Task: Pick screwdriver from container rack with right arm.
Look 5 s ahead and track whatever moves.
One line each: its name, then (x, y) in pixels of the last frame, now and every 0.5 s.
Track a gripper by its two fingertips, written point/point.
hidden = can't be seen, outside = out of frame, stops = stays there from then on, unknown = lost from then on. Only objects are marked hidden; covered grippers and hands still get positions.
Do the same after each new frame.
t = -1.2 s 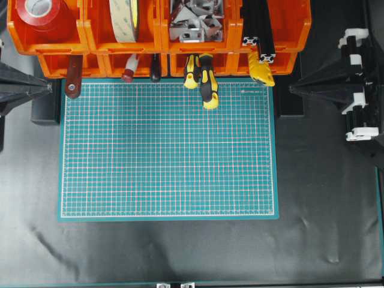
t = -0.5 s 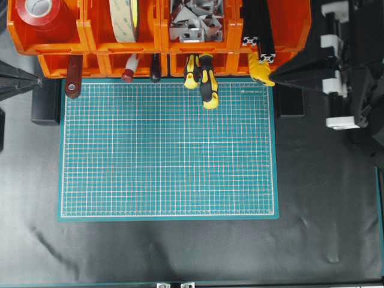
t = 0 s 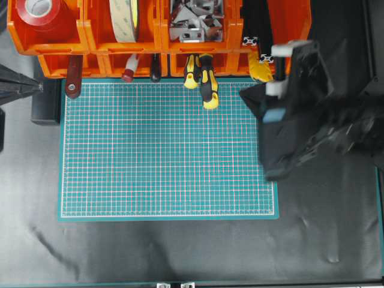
large yellow-black screwdriver: (208, 71) (208, 71) (208, 71) (208, 71) (208, 71) (214, 76) (224, 85) (246, 110) (259, 172) (236, 198) (211, 181)
robot's left gripper: (45, 83)/(45, 88) (46, 89)/(45, 94) (45, 90)/(45, 95) (46, 91)/(46, 96) (46, 91)/(46, 96) (46, 91)/(45, 96) (46, 91)/(45, 96) (45, 91)/(44, 96) (37, 91)/(37, 96) stops
robot's right gripper: (242, 96)/(242, 89) (234, 119)/(234, 114) (225, 137)/(223, 105) (209, 111)/(206, 82) (208, 102)/(207, 78) (211, 100)/(211, 83) (224, 113)/(226, 96) (250, 141)/(253, 126) (268, 216)/(268, 207) (244, 237)/(238, 231) (213, 205)/(202, 198)

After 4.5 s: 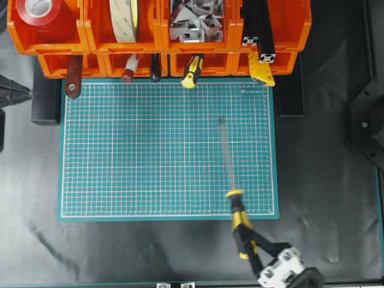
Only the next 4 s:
large yellow-black screwdriver: (236, 198) (211, 181) (186, 165) (165, 151) (164, 155) (164, 162) stops
robot's left gripper: (36, 91)/(35, 96) (36, 91)/(35, 96) (40, 101)/(39, 105) (40, 101)/(39, 106) (39, 102)/(38, 106) (36, 102)/(35, 106) (33, 101)/(32, 106) (27, 96)/(26, 100) (27, 96)/(26, 101)
robot's right gripper: (244, 237)/(238, 231) (213, 205)/(202, 198) (189, 173)/(177, 164) (184, 179)/(172, 168) (194, 189)/(174, 168) (192, 200)/(178, 169) (189, 197)/(188, 154) (214, 183)/(216, 137) (226, 175)/(229, 129)

